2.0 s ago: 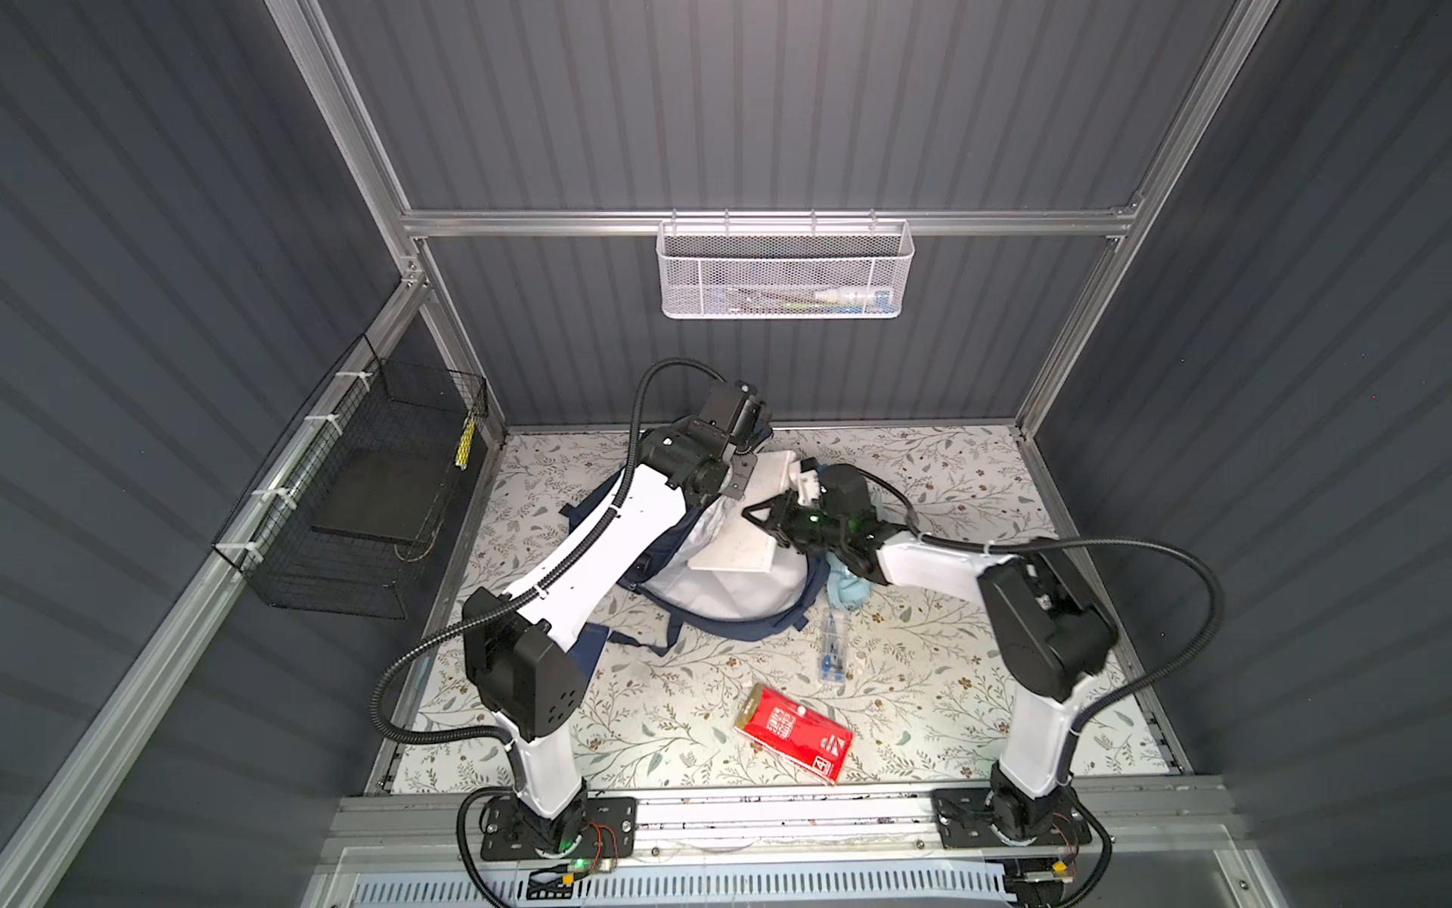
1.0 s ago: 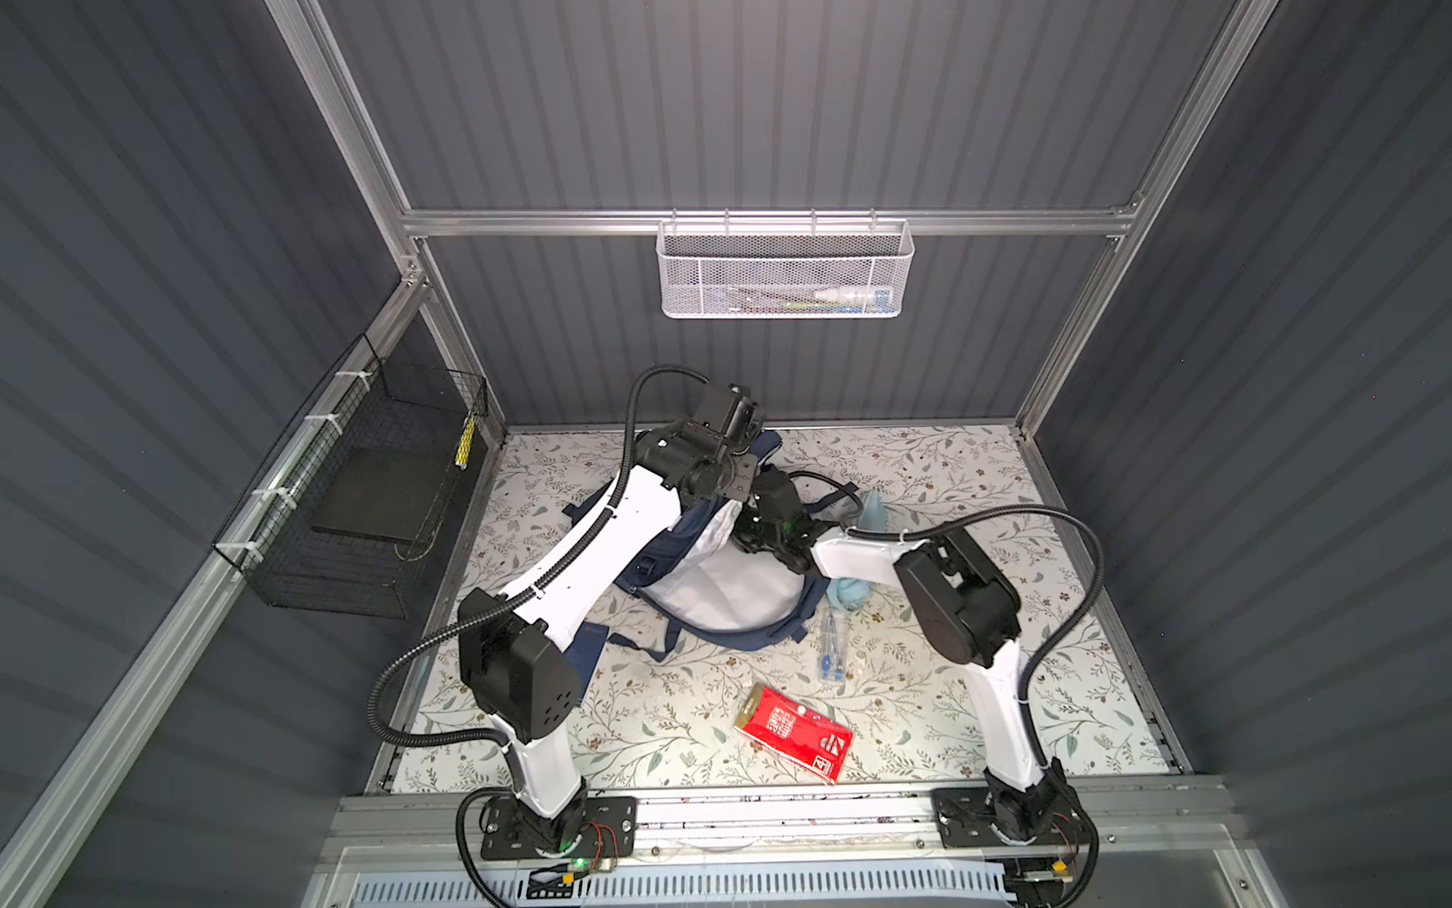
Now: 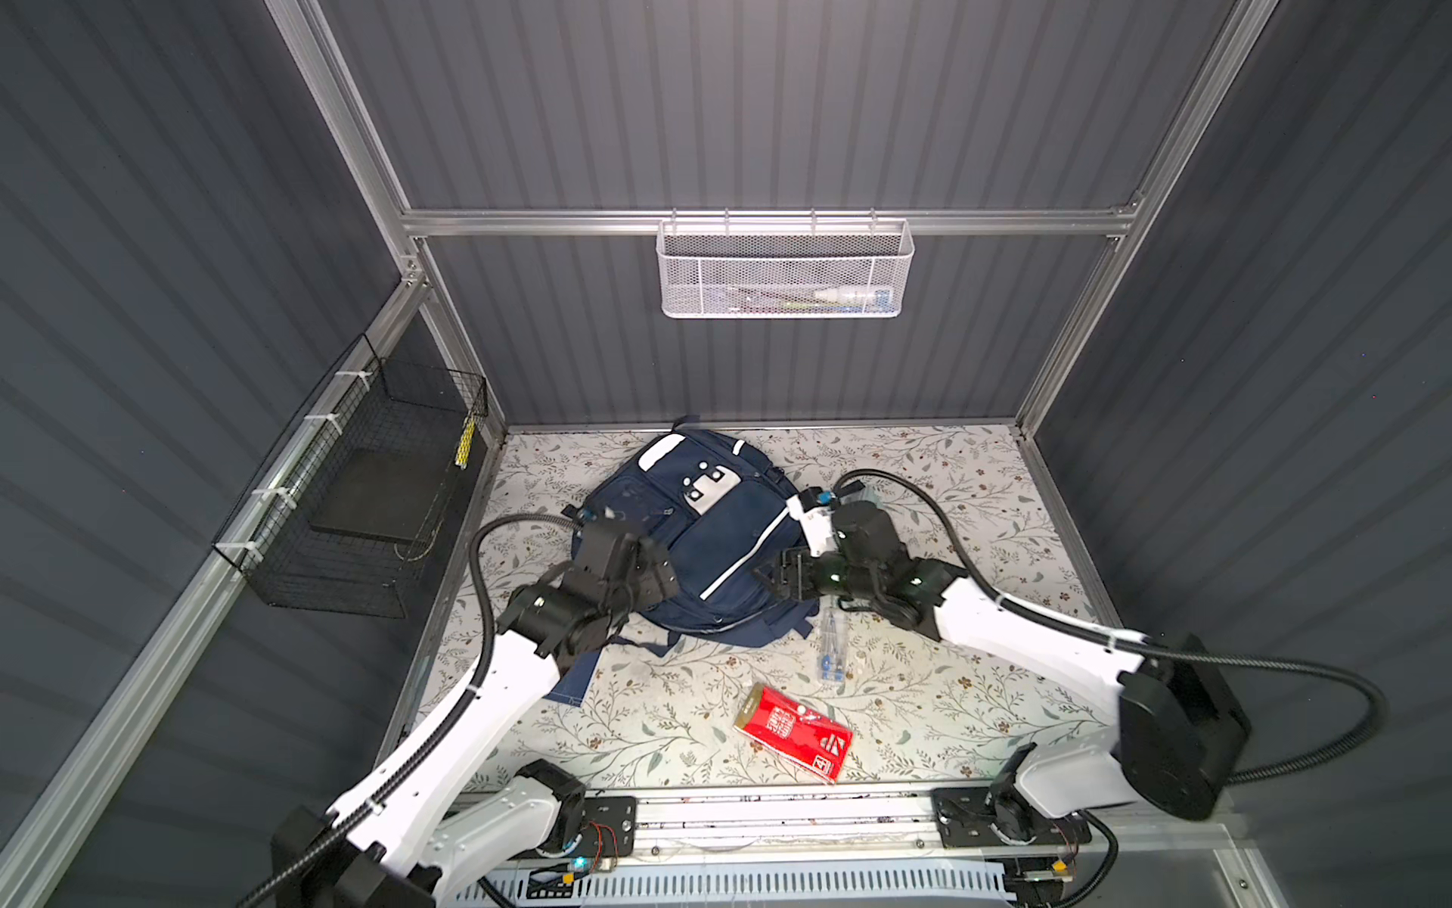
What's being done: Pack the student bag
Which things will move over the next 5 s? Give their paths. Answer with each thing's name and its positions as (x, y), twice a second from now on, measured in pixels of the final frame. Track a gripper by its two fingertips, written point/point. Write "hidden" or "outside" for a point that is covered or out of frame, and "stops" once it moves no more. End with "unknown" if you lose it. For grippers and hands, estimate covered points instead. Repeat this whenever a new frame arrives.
left gripper: (667, 565)/(676, 590) (592, 613)/(607, 629) (551, 637)/(569, 649) (551, 636)/(569, 649) (551, 637)/(569, 651) (550, 645)/(569, 659) (551, 655)/(569, 668) stops
right gripper: (760, 567)/(767, 588) (670, 591)/(683, 610) (615, 603)/(630, 621) (600, 601)/(615, 617) (591, 610)/(605, 626) (596, 634)/(609, 649) (598, 617)/(610, 629) (597, 616)/(608, 626) (599, 611)/(608, 621) stops

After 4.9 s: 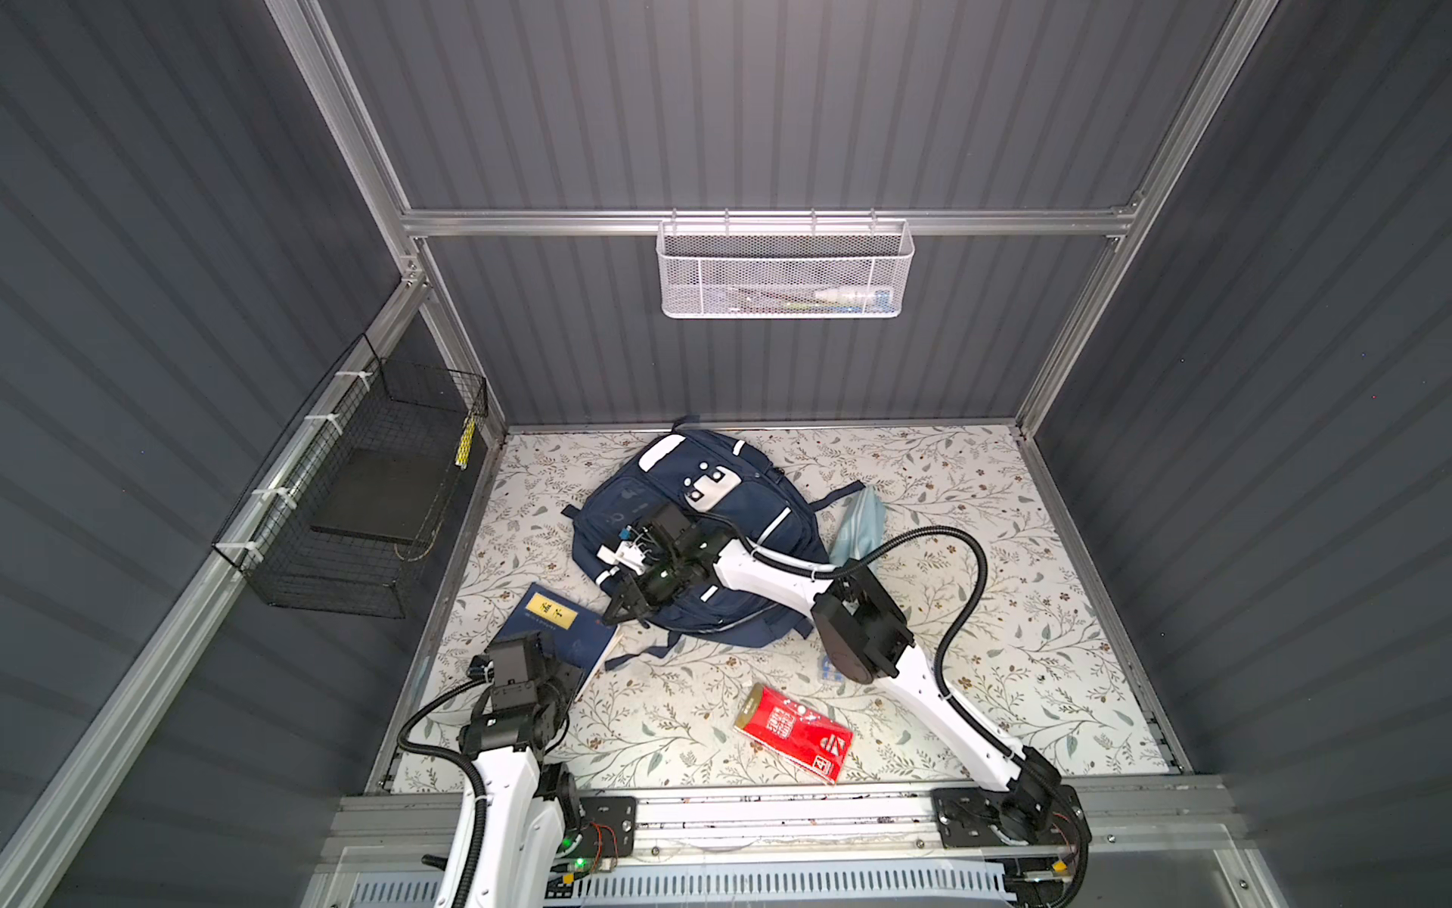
blue book with yellow label: (554, 636) (579, 626) (615, 591) (653, 571) (663, 579) (669, 576) (679, 566) (706, 561) (710, 552) (721, 563) (821, 550)
left gripper: (549, 663)/(567, 676) (555, 650)/(576, 665) (567, 607)/(586, 631) (590, 575)/(607, 609) (608, 583)/(624, 620) (630, 579)/(638, 610) (654, 565)/(655, 586) (699, 549)/(687, 567) (701, 549)/(690, 565) (715, 556)/(701, 577) (753, 559)/(747, 581)
right gripper: (603, 613)/(613, 622) (615, 594)/(624, 604) (640, 561)/(650, 571) (667, 548)/(679, 558) (675, 562)/(692, 575) (698, 573)/(716, 589) (734, 582)/(748, 598) (755, 570)/(767, 588) (737, 558)/(751, 577) (733, 558)/(737, 572) (828, 548)/(838, 565)

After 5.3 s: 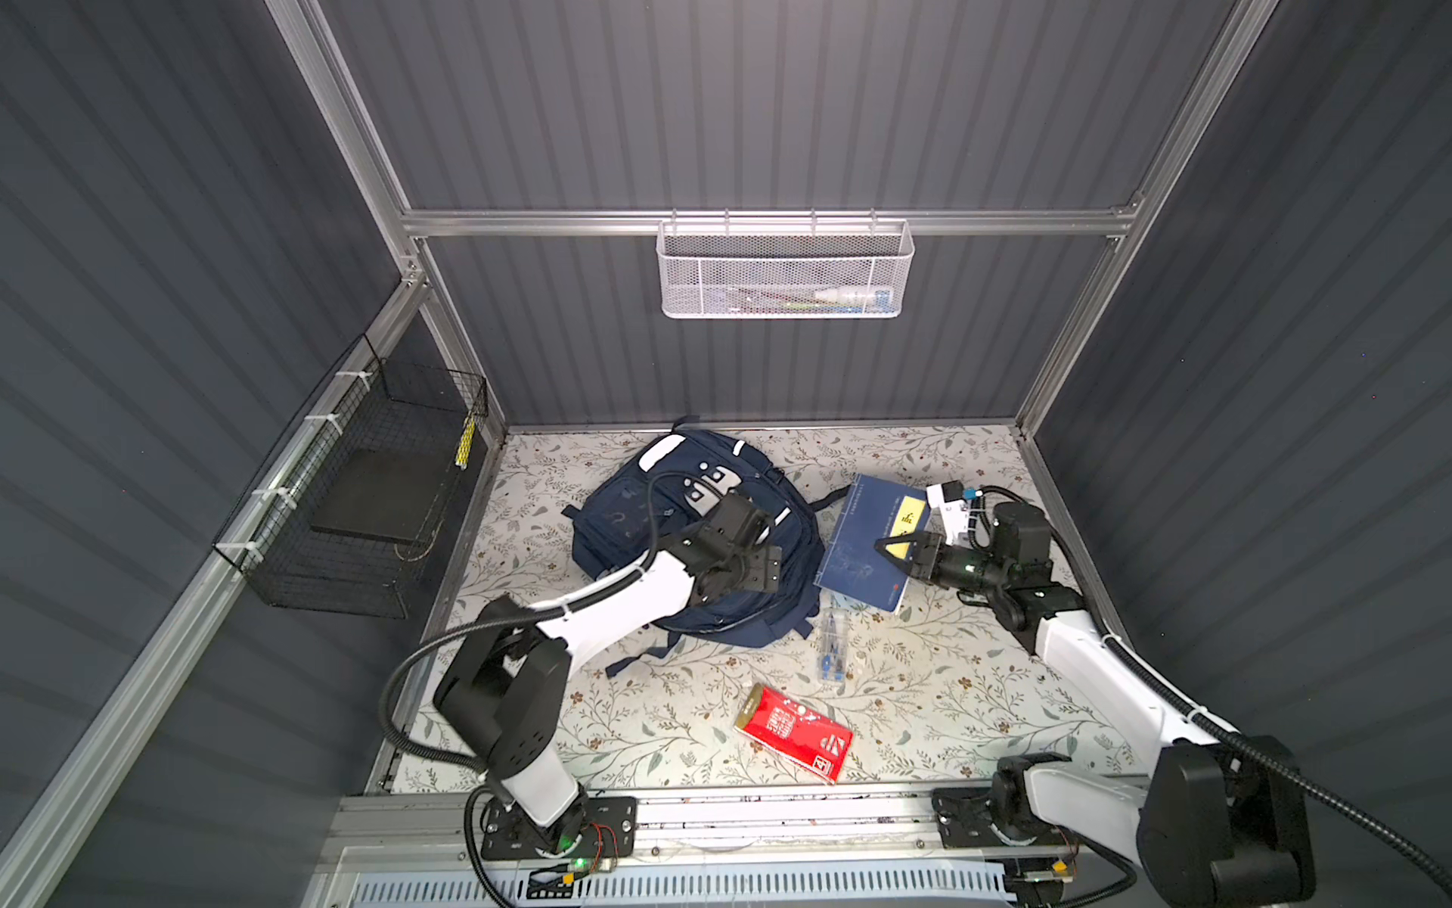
blue book with yellow label: (874, 543) (893, 564) hidden hidden hidden hidden hidden hidden hidden hidden hidden
left gripper: (774, 561)/(771, 583) (815, 525)/(812, 545) (803, 504)/(802, 519) (772, 491)/(773, 503) (742, 478)/(744, 487) (759, 487)/(757, 503) (684, 546)/(689, 563) (629, 586)/(637, 599) stops
right gripper: (878, 543)/(892, 561) (898, 564)/(911, 581) (861, 558)/(872, 574) (810, 543)/(818, 559) (759, 528)/(764, 544) (787, 571)/(796, 595) (746, 631)/(762, 658) (724, 647)/(743, 672) (702, 642)/(720, 668) (669, 634)/(688, 662) (654, 630)/(672, 658)

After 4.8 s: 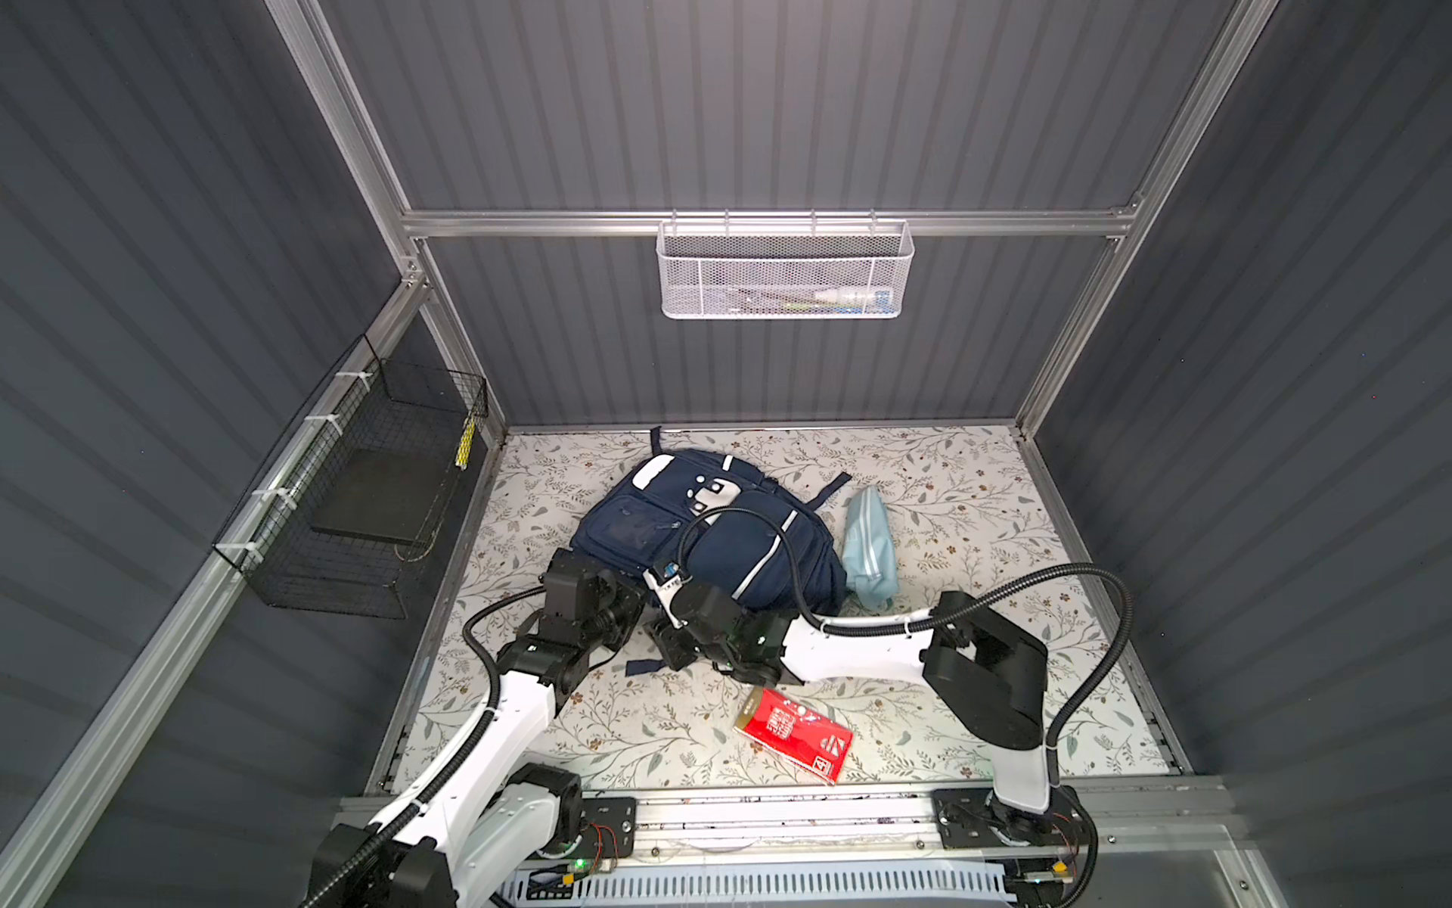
navy backpack: (708, 533) (708, 533) (703, 536) (692, 540) (678, 541) (663, 542) (655, 546) (655, 551) (668, 549) stops
left gripper: (633, 592)/(640, 602) (631, 597)/(638, 606) (624, 597)/(631, 606) (613, 599)/(619, 608) (627, 614)/(633, 623) (641, 628)/(646, 637) (619, 620)/(625, 629) (600, 612)/(607, 621) (603, 608)/(610, 617) (645, 606)/(652, 615) (635, 607)/(642, 616)
right gripper: (647, 629)/(667, 658) (669, 633)/(683, 658) (719, 640)/(733, 663) (799, 622)/(812, 647) (749, 633)/(766, 657) (700, 645)/(719, 668) (750, 612)/(766, 633) (770, 595)/(788, 613) (721, 620)/(741, 641) (695, 640)/(715, 661) (719, 629)/(737, 649)

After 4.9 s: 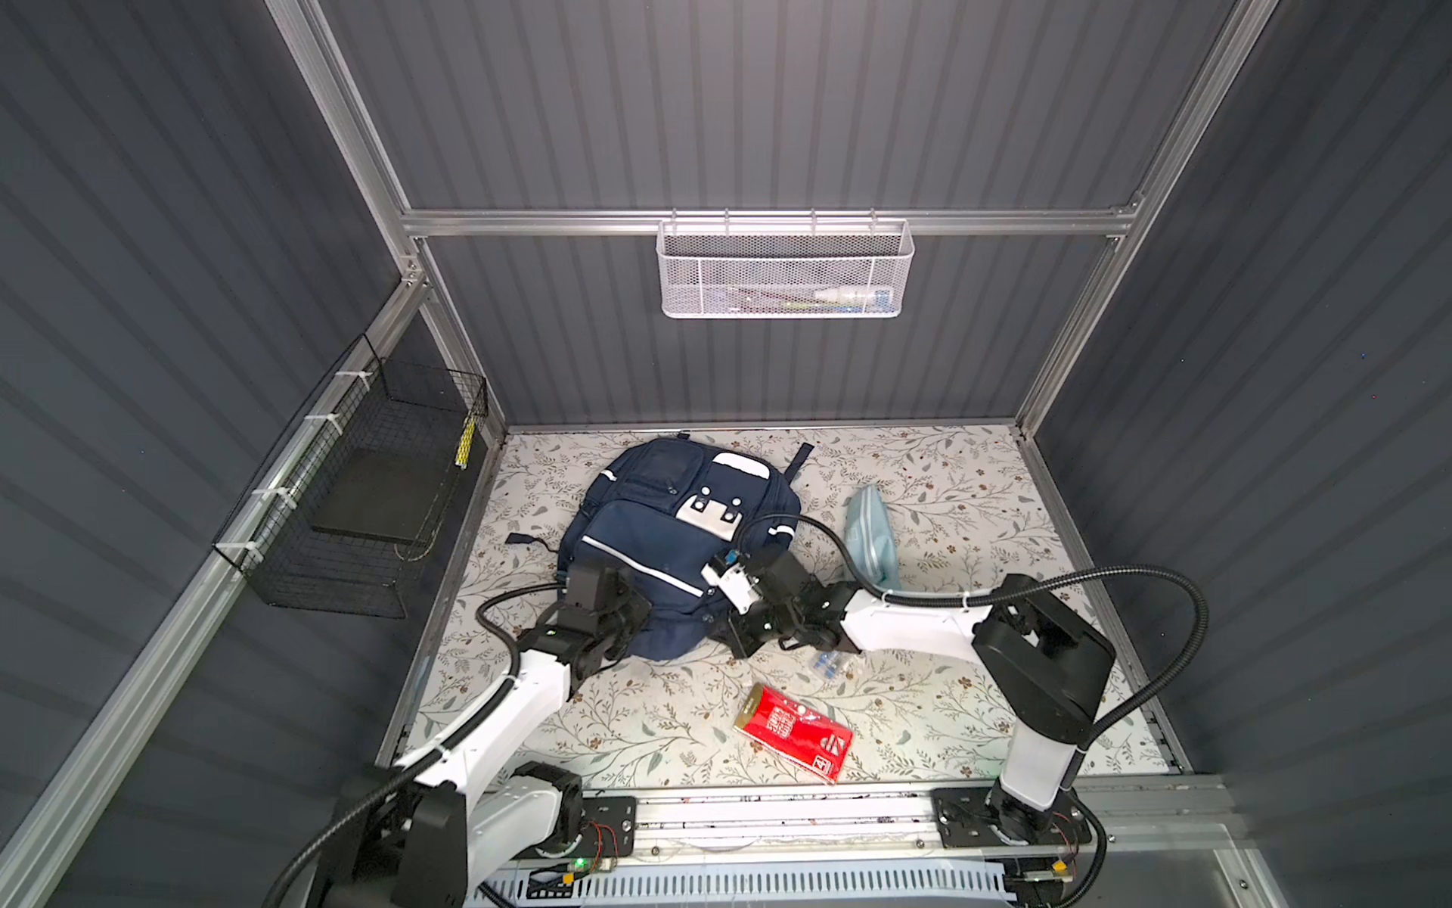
navy backpack: (674, 543) (664, 546) (658, 547) (648, 553) (645, 554) (644, 554) (657, 558) (673, 545) stops
left gripper: (638, 606)/(644, 615) (617, 611)/(624, 620) (610, 613)/(617, 622) (598, 615)/(605, 624) (597, 615)/(603, 624) (597, 615)/(603, 624) (597, 600)/(604, 609) (605, 538)/(610, 547) (676, 552)/(682, 565) (703, 579)/(709, 591) (690, 579)/(695, 591)
right gripper: (715, 633)/(733, 654) (747, 598)/(765, 616) (758, 578)/(776, 596) (781, 541)/(798, 561) (759, 534)/(775, 550) (721, 539)/(733, 551) (724, 558)/(736, 570) (736, 580)/(749, 600) (743, 592)/(756, 614) stops

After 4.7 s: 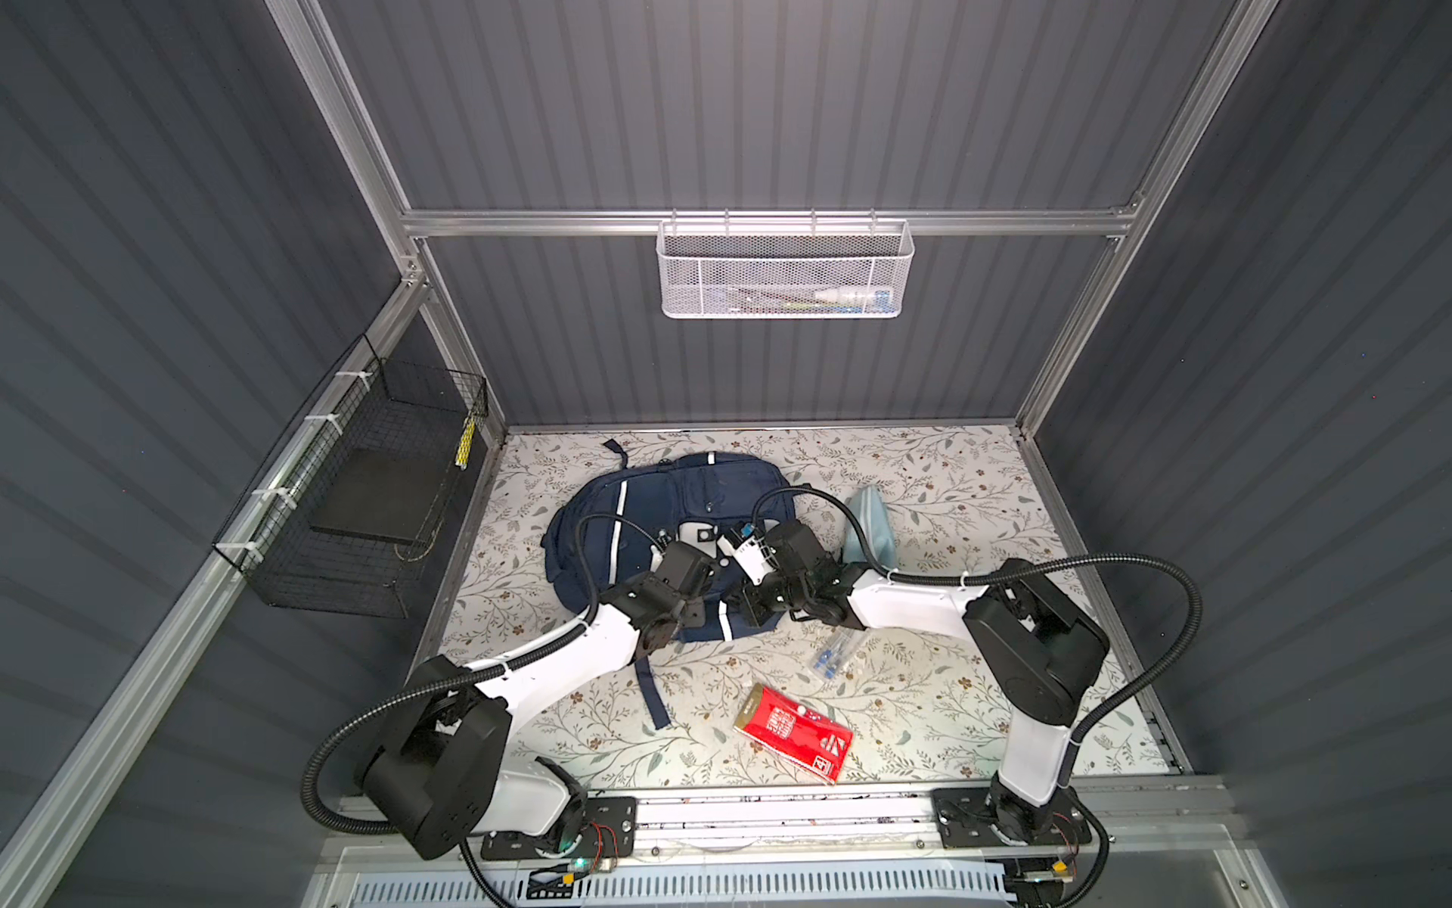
left gripper: (699, 583)/(706, 595) (685, 577)/(690, 588) (676, 572)/(681, 583) (687, 572)/(692, 583) (699, 572)/(703, 583) (687, 585)/(692, 596) (676, 599)/(680, 611) (672, 604)/(677, 615) (665, 604)/(669, 615) (664, 611)/(668, 624) (672, 623)/(674, 638)
right gripper: (742, 595)/(755, 615) (741, 596)/(755, 616) (739, 597)/(755, 617) (737, 597)/(754, 617) (736, 597)/(754, 617) (732, 597)/(750, 617) (721, 586)/(740, 607) (717, 580)/(735, 599) (704, 574)/(721, 592) (692, 568)/(712, 588) (689, 566)/(711, 588)

